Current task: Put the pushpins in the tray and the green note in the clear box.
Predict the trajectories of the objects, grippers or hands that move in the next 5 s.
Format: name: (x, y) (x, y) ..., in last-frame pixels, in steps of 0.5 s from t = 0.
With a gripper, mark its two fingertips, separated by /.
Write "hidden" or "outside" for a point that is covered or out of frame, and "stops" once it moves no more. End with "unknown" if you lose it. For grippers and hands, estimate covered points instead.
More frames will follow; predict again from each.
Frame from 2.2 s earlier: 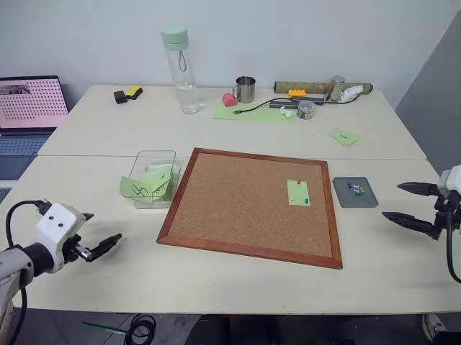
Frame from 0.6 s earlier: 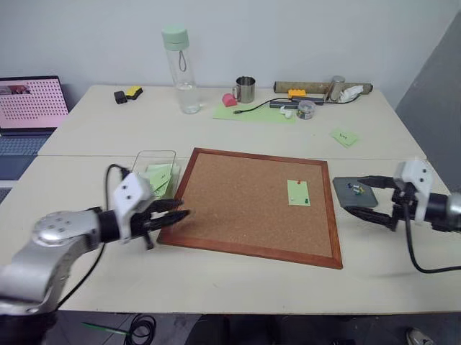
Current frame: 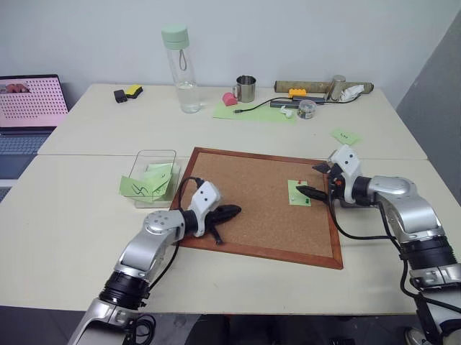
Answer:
red pushpin: (299, 182) (298, 182) (296, 182) (296, 182) hidden hidden hidden hidden hidden hidden (349, 196)
right gripper: (312, 167)/(295, 188) (304, 172)/(292, 186) (297, 176)/(292, 182) (294, 174)/(293, 176) (322, 172)/(321, 174) (353, 179)/(345, 185) (339, 184)/(327, 197) (314, 188)/(304, 202) (308, 190)/(302, 198) (303, 192)/(301, 194) (330, 178)/(329, 180)

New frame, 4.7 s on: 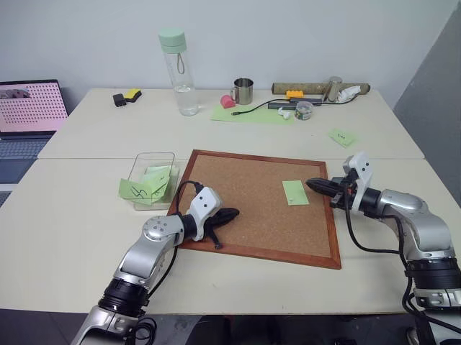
green paper note: (295, 193) (295, 193) (295, 193) (295, 193) (295, 193) (295, 190) (295, 184) (294, 175) (288, 167) (281, 171) (278, 172)
left gripper: (238, 211)/(239, 213) (238, 211)/(239, 213) (238, 211)/(239, 213) (238, 211)/(239, 213) (238, 211)/(239, 213) (238, 210)/(240, 212) (239, 209)/(241, 211) (246, 196)/(248, 198) (268, 176)/(271, 178) (281, 167)/(284, 169) (279, 165)/(281, 168)
right gripper: (307, 181)/(305, 183) (344, 178)/(341, 181) (353, 181)/(342, 189) (324, 184)/(312, 197) (296, 189)/(287, 200) (288, 190)/(284, 196) (287, 186)/(285, 190) (285, 180)/(283, 182) (278, 178)/(277, 180) (273, 186)/(271, 188) (271, 188)/(269, 190)

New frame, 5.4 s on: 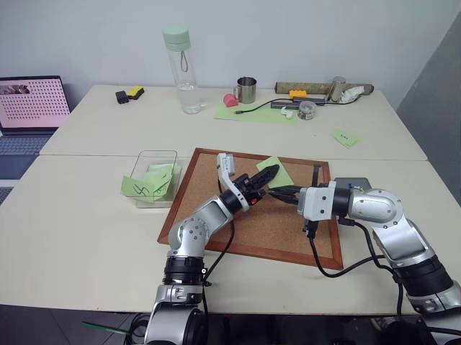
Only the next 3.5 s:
green paper note: (275, 173) (271, 173) (270, 174) (269, 175) (216, 155) (166, 149) (158, 167) (164, 178)
left gripper: (277, 165)/(279, 167) (274, 165)/(276, 166) (274, 165)/(275, 166) (273, 165)/(274, 167) (219, 146)/(221, 148) (168, 142)/(171, 143) (141, 146)/(156, 146) (124, 144)/(158, 142)
right gripper: (269, 190)/(268, 192) (294, 189)/(292, 192) (325, 189)/(322, 192) (357, 188)/(352, 193) (330, 151)/(318, 175) (304, 145)/(296, 180) (296, 154)/(292, 191) (297, 156)/(292, 193)

